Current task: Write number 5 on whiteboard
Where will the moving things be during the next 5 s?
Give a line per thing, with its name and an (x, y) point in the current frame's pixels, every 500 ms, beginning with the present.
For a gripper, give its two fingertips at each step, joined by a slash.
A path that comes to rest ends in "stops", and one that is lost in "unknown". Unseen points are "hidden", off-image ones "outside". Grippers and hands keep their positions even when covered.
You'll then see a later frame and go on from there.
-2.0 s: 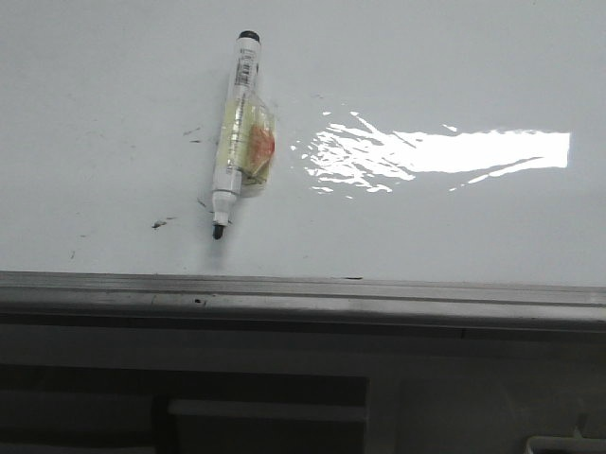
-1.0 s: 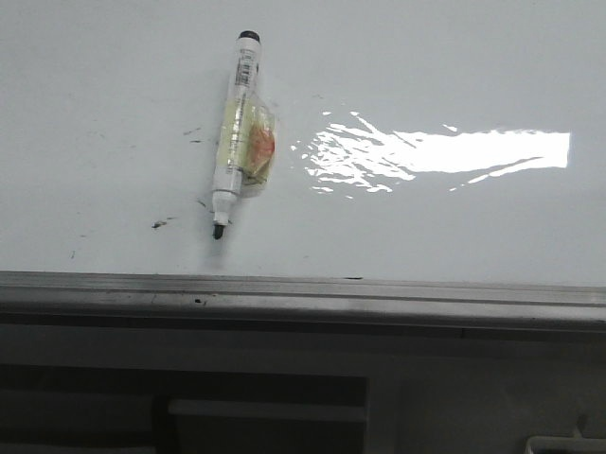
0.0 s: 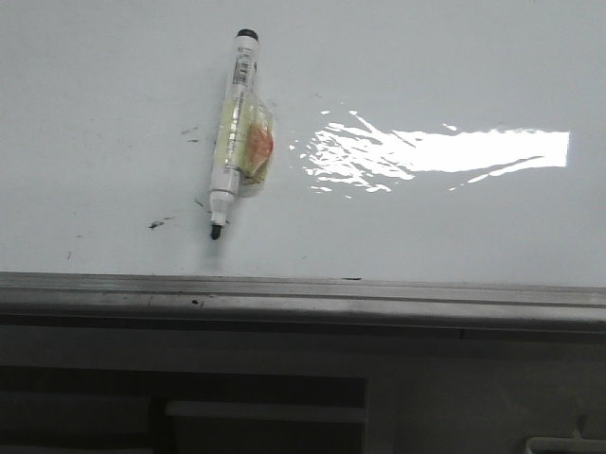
white marker with taped red magnet: (239, 134) (239, 134) (239, 134) (239, 135) (255, 124) (290, 97) (285, 110) (285, 111) (302, 96) (353, 58) (404, 19)
left gripper: outside outside (106, 97)/(73, 114) (252, 163)/(200, 173) (253, 186)/(227, 183) (247, 187)/(225, 165) (238, 200)/(219, 176) (243, 200)/(222, 177) (246, 199)/(222, 177) outside outside
right gripper: outside outside outside outside outside outside outside (249, 101)/(268, 88) (274, 82)/(292, 72) (333, 45)/(349, 39) (391, 7)/(405, 7)

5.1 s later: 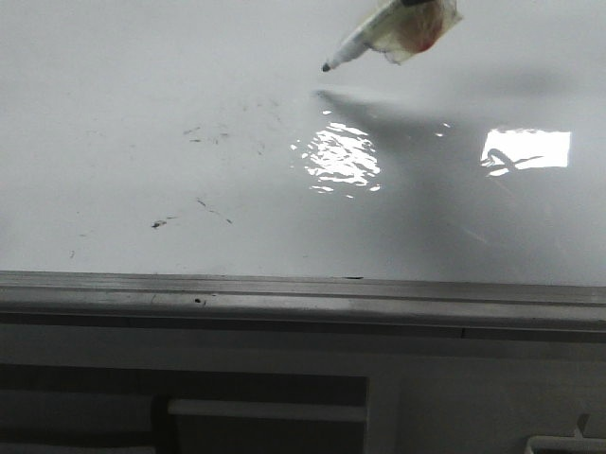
white marker with taped red magnet: (415, 11) (420, 88) (447, 123) (445, 100) (444, 77) (442, 54) (424, 67) (419, 73) (460, 71) (476, 59) (421, 2)
right gripper: (402, 0)/(417, 0) (403, 71)/(419, 64) (431, 107)/(445, 98) (429, 83)/(444, 76) (428, 58)/(443, 53) (426, 34)/(441, 30) (406, 48)/(422, 44) (400, 54)/(416, 50) (445, 49)/(460, 45) (472, 49)/(487, 45) outside

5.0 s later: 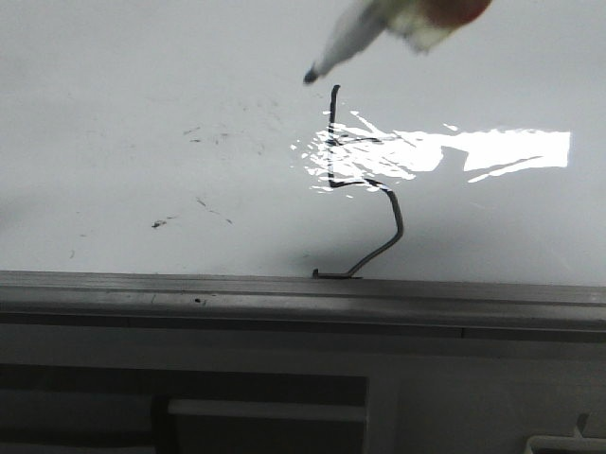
white marker with taped red magnet: (421, 2) (269, 24) (229, 21) (208, 10) (211, 48) (227, 99) (235, 103) (236, 105) (233, 107) (226, 113) (226, 113)
left gripper: outside (208, 153)/(180, 128) (212, 161)/(181, 132) (219, 104)/(188, 90) (237, 120)/(208, 126) (256, 159)/(227, 170) (270, 161)/(235, 173) (287, 155)/(229, 174) (296, 118)/(199, 145) (229, 3)/(142, 32) outside

